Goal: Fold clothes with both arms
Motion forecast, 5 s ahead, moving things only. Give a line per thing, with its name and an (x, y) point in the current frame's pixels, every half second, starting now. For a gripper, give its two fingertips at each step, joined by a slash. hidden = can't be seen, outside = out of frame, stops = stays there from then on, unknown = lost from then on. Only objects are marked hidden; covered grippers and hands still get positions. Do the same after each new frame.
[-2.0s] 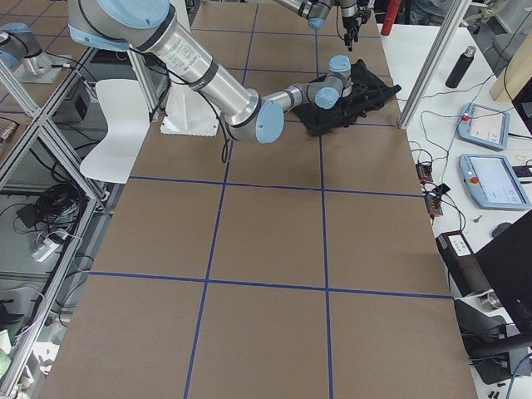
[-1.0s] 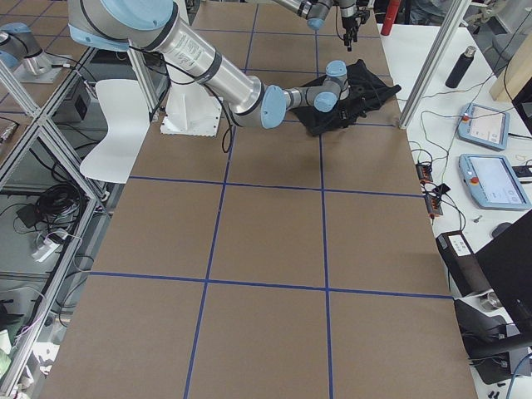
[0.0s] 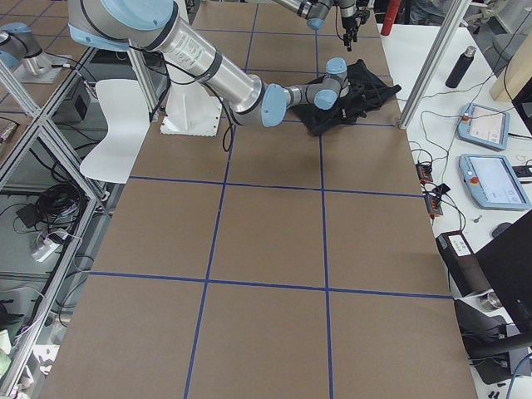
black garment: (343, 96) (334, 98) (324, 99) (318, 101) (313, 104) (309, 107) stops
robot's right gripper: (344, 120)/(344, 120) (337, 113)/(337, 114) (314, 112)/(314, 113) (288, 116)/(288, 116) (284, 120)/(284, 121) (289, 119)/(290, 124) (288, 103)/(289, 116) (279, 104)/(283, 113) (268, 114)/(275, 119) stops

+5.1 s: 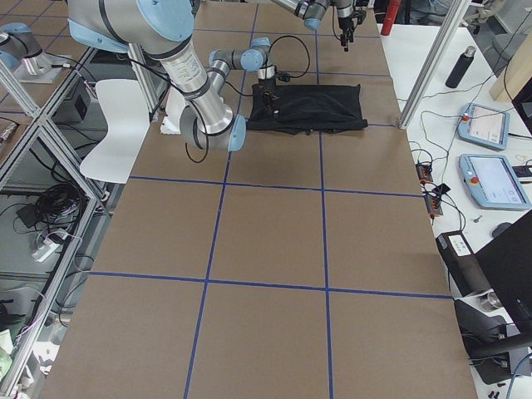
robot's right gripper: (270, 116)/(276, 119) (270, 116)/(276, 119) (272, 118)/(276, 120) (273, 119)/(277, 120) (275, 114)/(279, 116) (293, 106)/(297, 108) (302, 106)/(305, 108) (302, 110)/(305, 111) stops

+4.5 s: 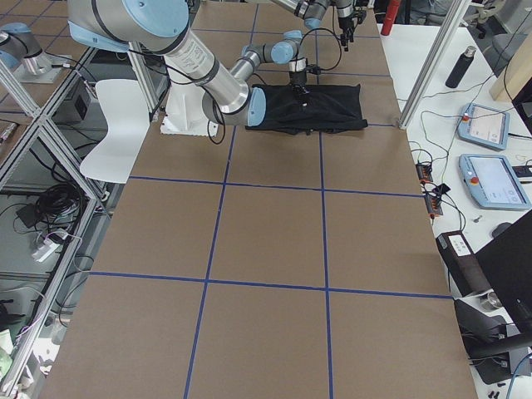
robot's right gripper: (301, 110)/(304, 111) (300, 112)/(304, 114) (303, 113)/(303, 114) (300, 123)/(300, 124) (298, 121)/(302, 124) (292, 116)/(300, 122) (288, 119)/(294, 125) (288, 122)/(295, 127) (289, 122)/(298, 127) (285, 128)/(294, 133) (283, 127)/(292, 132)

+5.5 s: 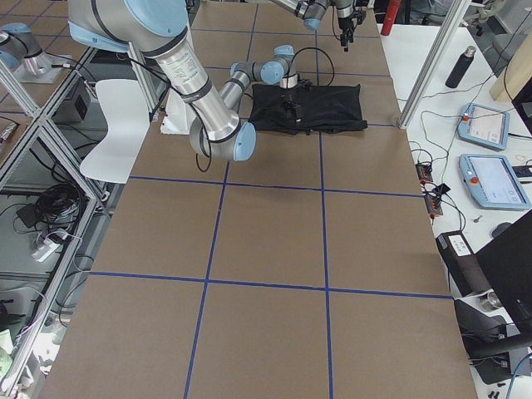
robot's left gripper: (351, 44)/(346, 53) (351, 44)/(346, 53) (351, 44)/(346, 53) (352, 44)/(346, 53) (351, 44)/(346, 52) (327, 52)/(325, 57) (294, 64)/(293, 68) (270, 79)/(271, 82) (258, 85)/(259, 89) (257, 89)/(258, 91) (257, 90)/(257, 90)
robot's right gripper: (289, 120)/(297, 127) (291, 121)/(300, 127) (293, 127)/(302, 132) (290, 138)/(300, 144) (291, 125)/(300, 133) (286, 119)/(289, 131) (272, 117)/(270, 132) (265, 115)/(260, 131) (263, 115)/(258, 132) (261, 115)/(257, 132) (258, 114)/(253, 131)

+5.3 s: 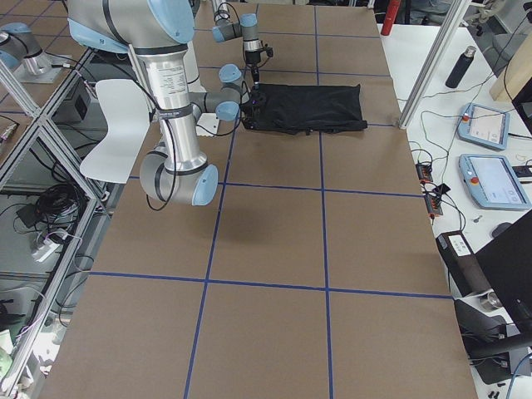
black garment: (307, 108) (307, 108) (307, 108) (307, 108) (307, 108) (307, 108) (307, 108) (302, 107) (296, 105) stops
robot's left gripper: (257, 90)/(257, 90) (257, 90)/(257, 90) (257, 90)/(257, 90) (257, 90)/(257, 90) (257, 89)/(257, 90) (257, 89)/(257, 89) (257, 89)/(257, 89) (256, 88)/(257, 88) (253, 83)/(253, 83) (246, 68)/(246, 68) (250, 64)/(250, 64)
robot's right gripper: (260, 113)/(254, 129) (267, 111)/(260, 126) (270, 111)/(262, 126) (269, 113)/(260, 128) (267, 118)/(259, 132) (266, 121)/(262, 128) (264, 124)/(263, 125) (265, 120)/(265, 121) (263, 114)/(263, 115) (246, 108)/(246, 109) (253, 95)/(252, 96)

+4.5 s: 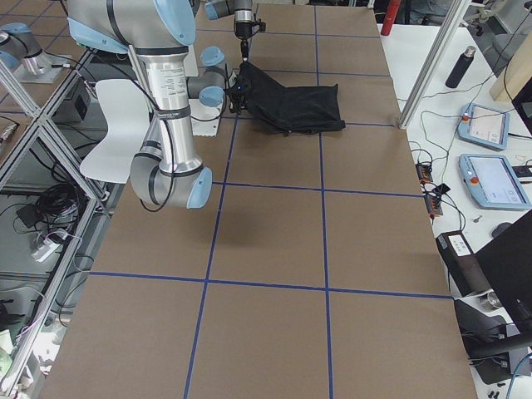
black garment: (291, 104) (295, 104) (299, 105) (303, 106) (306, 105) (311, 105) (315, 106) (314, 107) stops
robot's left gripper: (245, 68)/(245, 68) (251, 64)/(251, 64) (274, 66)/(274, 66) (297, 70)/(297, 71) (315, 75)/(315, 76) (324, 81)/(324, 81) (328, 74)/(329, 80) (330, 58)/(328, 66) (329, 55)/(327, 63) (327, 54)/(325, 62) (327, 52)/(324, 60)
robot's right gripper: (246, 108)/(246, 108) (253, 95)/(253, 96) (282, 94)/(281, 95) (305, 102)/(304, 103) (322, 108)/(322, 109) (330, 114)/(330, 114) (338, 109)/(337, 112) (336, 85)/(329, 99) (310, 87)/(305, 101) (309, 99)/(308, 103) (322, 99)/(322, 99)

